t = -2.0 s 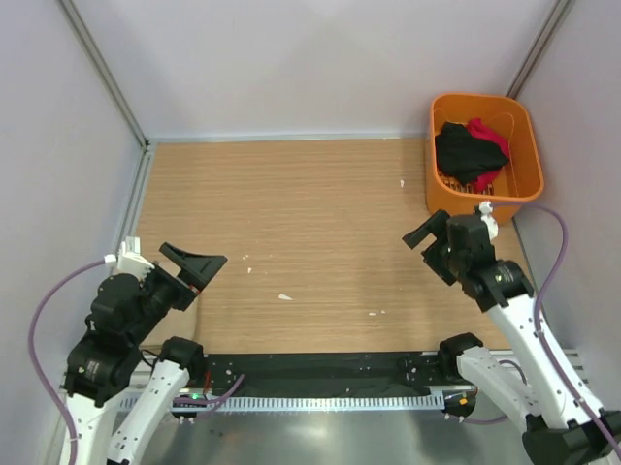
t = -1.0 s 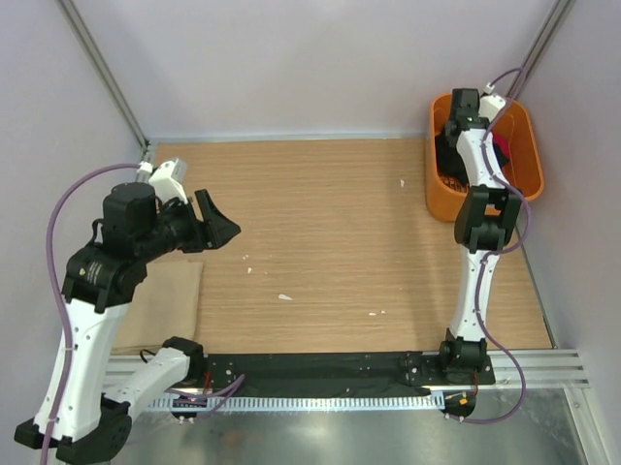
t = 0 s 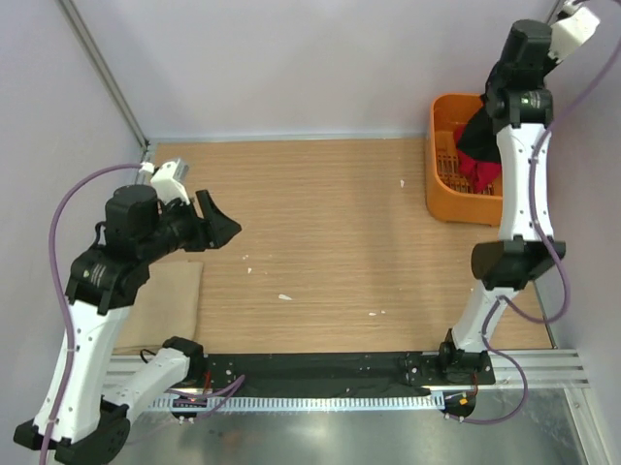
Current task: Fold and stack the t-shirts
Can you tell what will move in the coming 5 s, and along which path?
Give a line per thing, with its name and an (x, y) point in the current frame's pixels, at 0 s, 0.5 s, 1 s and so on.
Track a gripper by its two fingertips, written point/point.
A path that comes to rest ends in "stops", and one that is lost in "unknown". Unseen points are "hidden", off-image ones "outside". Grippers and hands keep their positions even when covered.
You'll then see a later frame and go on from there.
black t-shirt: (490, 128) (418, 234) (389, 278) (389, 278) (384, 275) (332, 250) (315, 296) (315, 296) (321, 282) (334, 252) (340, 245)
robot's left gripper: (220, 226)/(240, 224) (218, 251)/(241, 247) (284, 258)/(308, 250) (331, 274)/(345, 270) (342, 261)/(342, 261) (298, 218)/(319, 220) (249, 282)/(276, 282) (246, 305)/(274, 303) (274, 300)/(288, 299) (273, 260)/(296, 259) (244, 268)/(262, 261)
robot's right gripper: (526, 61)/(526, 61) (393, 143)/(413, 151) (403, 245)/(419, 250) (404, 266)/(420, 272) (413, 261)/(413, 261) (413, 217)/(418, 219) (382, 267)/(405, 272) (387, 306)/(409, 312) (399, 306)/(404, 307) (401, 253)/(420, 258) (396, 301)/(414, 308)

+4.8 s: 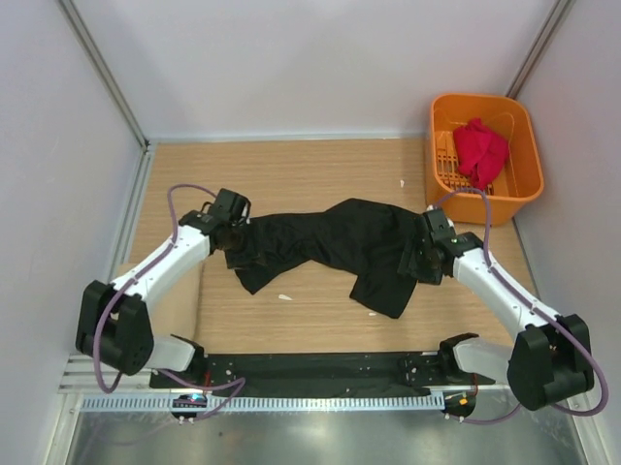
black t-shirt: (340, 245) (340, 245) (328, 240) (317, 237) (326, 245) (331, 266) (331, 267) (331, 267) (331, 267) (328, 256) (345, 244)
robot's left gripper: (251, 267)/(267, 263) (245, 262)/(259, 256) (255, 247)/(255, 247) (235, 183)/(235, 183) (227, 251)/(227, 251) (232, 312)/(246, 302) (252, 326)/(261, 319) (252, 334)/(267, 326) (263, 336)/(274, 329) (268, 285)/(269, 285) (229, 197)/(229, 197)
robot's right gripper: (400, 274)/(419, 280) (389, 300)/(407, 309) (394, 300)/(394, 300) (410, 211)/(410, 211) (447, 245)/(447, 245) (443, 261)/(443, 261) (438, 263)/(438, 263) (433, 263)/(433, 263) (433, 264)/(433, 264) (434, 248)/(434, 248) (456, 171)/(456, 171)

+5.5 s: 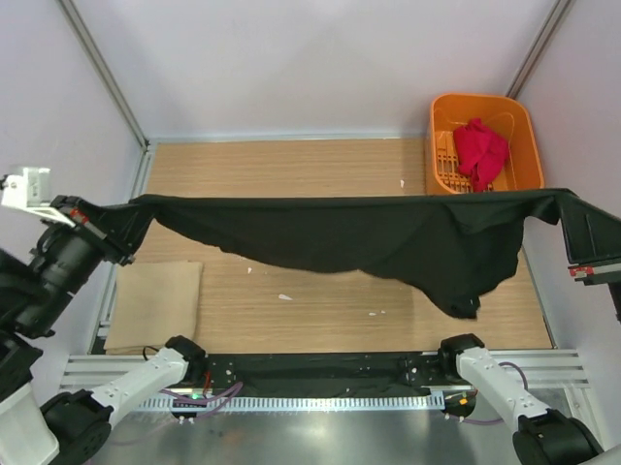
black t-shirt: (383, 237) (359, 245) (334, 252) (309, 259) (313, 261) (318, 263) stops
robot's left gripper: (159, 197)/(159, 197) (214, 178)/(214, 178) (192, 200)/(217, 196) (216, 237)/(232, 233) (265, 270)/(280, 266) (290, 285)/(306, 281) (277, 258)/(296, 255) (263, 250)/(282, 245) (256, 250)/(275, 244) (235, 238)/(253, 230) (226, 234)/(240, 227)
robot's right gripper: (559, 182)/(559, 182) (412, 123)/(412, 123) (365, 152)/(378, 156) (361, 199)/(379, 203) (355, 189)/(372, 194) (383, 194)/(400, 199) (359, 171)/(369, 175) (350, 185)/(355, 187) (328, 159)/(330, 161) (346, 156)/(357, 161) (346, 184)/(355, 184)

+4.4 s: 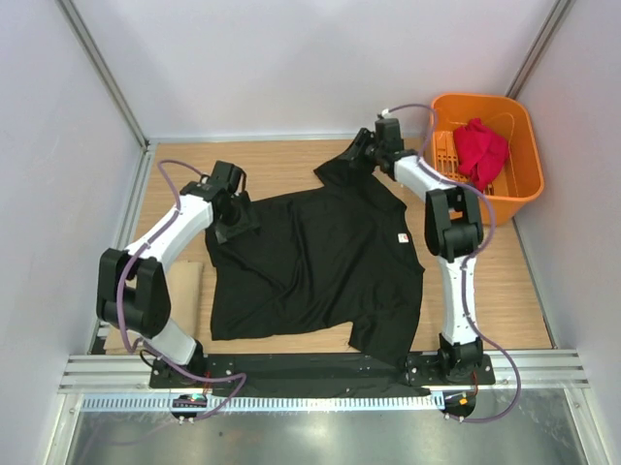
black t-shirt: (320, 260) (320, 260) (317, 249) (314, 242) (314, 242) (314, 242) (323, 239) (330, 236) stops
robot's left gripper: (238, 241)/(257, 233) (225, 233)/(240, 225) (229, 202)/(243, 194) (207, 202)/(229, 189) (221, 270)/(245, 260) (213, 274)/(239, 263) (228, 287)/(246, 276) (232, 316)/(245, 303) (223, 315)/(234, 304) (221, 318)/(231, 307) (224, 309)/(225, 309)
robot's right gripper: (339, 158)/(349, 164) (346, 177)/(356, 178) (346, 165)/(358, 166) (360, 150)/(381, 151) (373, 239)/(399, 246) (382, 266)/(405, 276) (406, 251)/(433, 260) (417, 277)/(434, 287) (416, 307)/(429, 317) (414, 313)/(425, 321) (419, 318)/(419, 318)

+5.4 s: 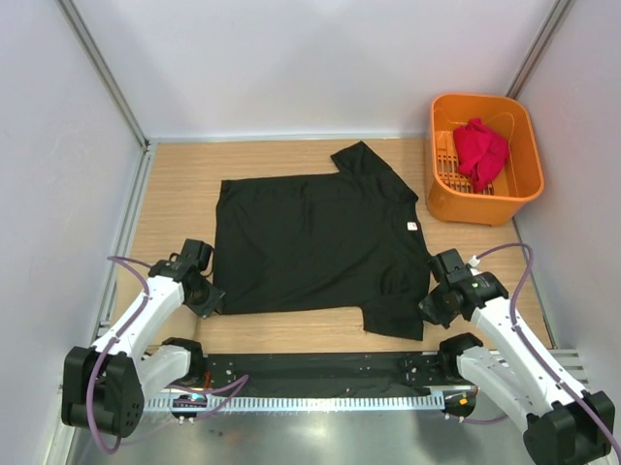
black t-shirt: (328, 243) (328, 240) (327, 228) (325, 222) (324, 220) (324, 218) (323, 217) (322, 217) (321, 217) (321, 217) (320, 222)
robot's left gripper: (218, 312)/(218, 312) (216, 306)/(216, 306) (217, 277)/(217, 277) (219, 263)/(219, 263) (219, 253)/(219, 253) (221, 252)/(221, 252) (219, 249)/(219, 249) (217, 246)/(218, 246) (200, 236)/(218, 225) (237, 255)/(242, 252) (233, 260)/(237, 257)
robot's right gripper: (423, 316)/(423, 316) (427, 311)/(427, 311) (417, 251)/(417, 251) (412, 227)/(412, 227) (410, 222)/(410, 222) (411, 223)/(411, 223) (410, 220)/(410, 220) (407, 215)/(407, 215) (398, 192)/(413, 196) (398, 248)/(406, 249) (400, 252)/(406, 253)

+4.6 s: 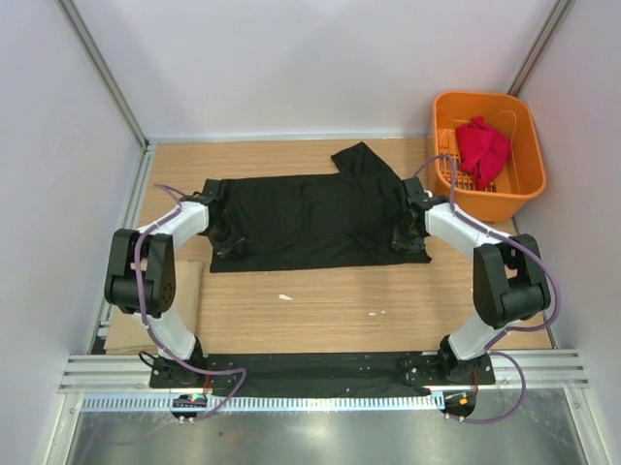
black t-shirt: (321, 217) (320, 224) (316, 233) stops
robot's left gripper: (236, 257)/(241, 254) (230, 265)/(235, 262) (214, 238)/(234, 227) (212, 205)/(225, 199) (199, 206)/(215, 200) (194, 208)/(210, 202) (198, 212)/(214, 206) (202, 208)/(217, 201) (210, 201)/(218, 197) (216, 197)/(216, 197) (210, 194)/(210, 194)
robot's right gripper: (398, 249)/(405, 250) (402, 255)/(408, 257) (388, 206)/(407, 210) (362, 173)/(377, 175) (363, 173)/(372, 174) (365, 174)/(375, 173) (368, 174)/(369, 174) (371, 173)/(371, 173) (371, 174)/(371, 174) (372, 175)/(372, 175) (385, 170)/(385, 170)

